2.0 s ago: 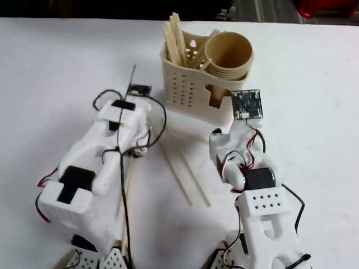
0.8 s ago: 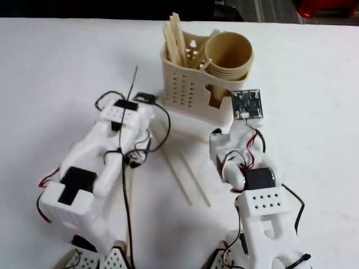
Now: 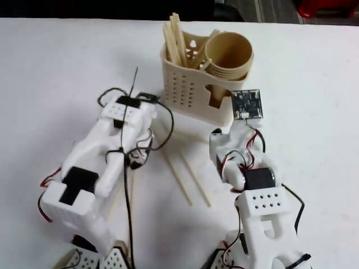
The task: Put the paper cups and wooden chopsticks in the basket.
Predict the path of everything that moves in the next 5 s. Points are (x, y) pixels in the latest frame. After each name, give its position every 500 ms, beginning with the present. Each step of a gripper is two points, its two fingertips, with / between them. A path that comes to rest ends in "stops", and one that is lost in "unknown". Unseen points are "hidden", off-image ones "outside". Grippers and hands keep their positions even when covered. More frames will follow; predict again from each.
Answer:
wooden chopstick: (132, 201) (132, 200) (132, 200) (131, 201) (128, 194) (119, 168) hidden (179, 38) (181, 41) (183, 45) (186, 50)
wooden chopstick: (127, 175) (128, 179) (129, 181) (129, 181) (129, 180) (128, 183) stops
left gripper: (136, 168)/(128, 165) (140, 168)/(127, 164) (143, 169)/(126, 164) (140, 170)/(129, 167) (136, 161)/(131, 160) (132, 134)/(128, 133) (139, 98)/(134, 96) (167, 42)/(163, 40) (173, 37)/(166, 34) (164, 66)/(152, 60) (154, 95)/(138, 87)

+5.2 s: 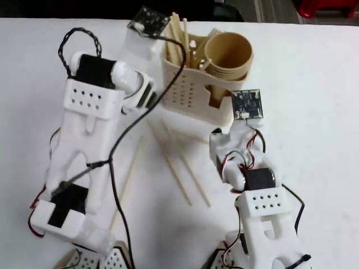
wooden chopstick: (127, 183) (127, 183) (125, 180) (118, 168) (111, 155) (143, 54) (165, 20) (175, 41) (179, 53) stops
left gripper: (150, 106)/(133, 98) (145, 141)/(130, 134) (139, 166)/(126, 159) (132, 147)/(123, 143) (125, 129)/(120, 127) (151, 43)/(144, 41) (174, 5)/(168, 4) (177, 17)/(164, 13) (156, 54)/(139, 50) (126, 101)/(111, 99) (96, 149)/(82, 147)
right gripper: (217, 131)/(223, 130) (218, 130)/(223, 130) (219, 130)/(224, 129) (220, 129)/(226, 129) (222, 129)/(227, 128) (222, 129)/(227, 128) (222, 129)/(227, 128) (222, 129)/(227, 128) (215, 136)/(220, 134) (203, 147)/(209, 144) (191, 158)/(198, 154)

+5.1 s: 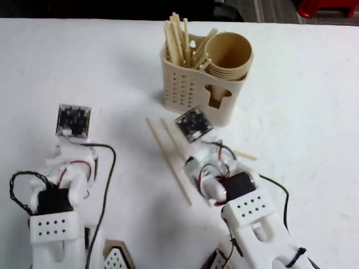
wooden chopstick: (169, 161) (169, 161) (170, 161) (171, 161) (173, 161) (177, 162) stops
wooden chopstick: (186, 163) hidden hidden hidden hidden (182, 161) (180, 152) (178, 74) (180, 13) (189, 15) (194, 37)
left gripper: (90, 158)/(77, 157) (91, 167)/(77, 166) stops
right gripper: (189, 160)/(196, 156) (176, 171)/(217, 137) (171, 165)/(209, 132) (169, 162)/(201, 135) (170, 161)/(193, 143) (175, 158)/(184, 152) (175, 148)/(179, 145) (174, 83)/(180, 81) (178, 25)/(184, 24) (187, 34)/(194, 28) (193, 100)/(202, 83)

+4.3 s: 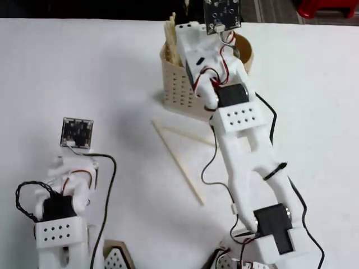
wooden chopstick: (187, 7) (192, 28) (197, 50) (199, 54) (199, 54) (199, 54) (199, 54) (199, 54) (199, 54) hidden hidden
wooden chopstick: (209, 143) (209, 143) (209, 143) hidden hidden hidden hidden hidden (196, 83) (180, 14) (187, 38)
right gripper: (185, 8)/(190, 7) (190, 74)/(199, 61) (196, 139)/(207, 115) (199, 150)/(208, 129) (201, 147)/(207, 133) (201, 142)/(204, 133) (197, 133)/(200, 125) (193, 124)/(196, 117) (185, 84)/(189, 80) (177, 13)/(184, 13) (193, 6)/(201, 4)

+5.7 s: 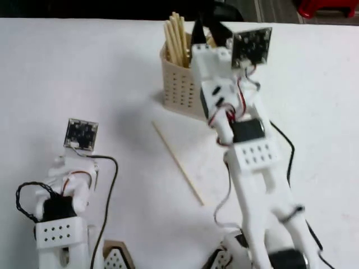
wooden chopstick: (178, 163) (178, 163) (178, 163) (175, 156) (171, 144) (167, 133) (168, 47) (181, 6) (187, 27) (187, 49) (188, 51)
right gripper: (199, 14)/(206, 13) (172, 97)/(181, 91) (167, 146)/(176, 138) (168, 150)/(177, 142) (165, 138)/(171, 133) (161, 127)/(166, 123) (164, 47)/(170, 44) (177, 3)/(186, 2) (183, 28)/(190, 27) (184, 40)/(204, 33) (198, 72)/(211, 70)

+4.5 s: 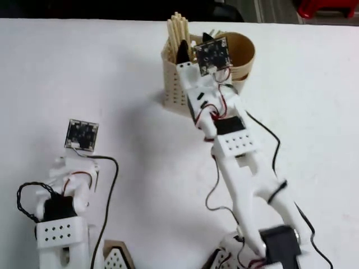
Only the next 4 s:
left gripper: (91, 169)/(78, 166) (91, 169)/(78, 166) (89, 162)/(77, 161) (99, 157)/(91, 155) (117, 168)/(111, 165) (113, 185)/(108, 182) stops
right gripper: (184, 40)/(204, 33) (198, 72)/(211, 70) (206, 117)/(215, 116) (208, 147)/(214, 146) (210, 163)/(215, 161) (223, 186)/(228, 185) stops

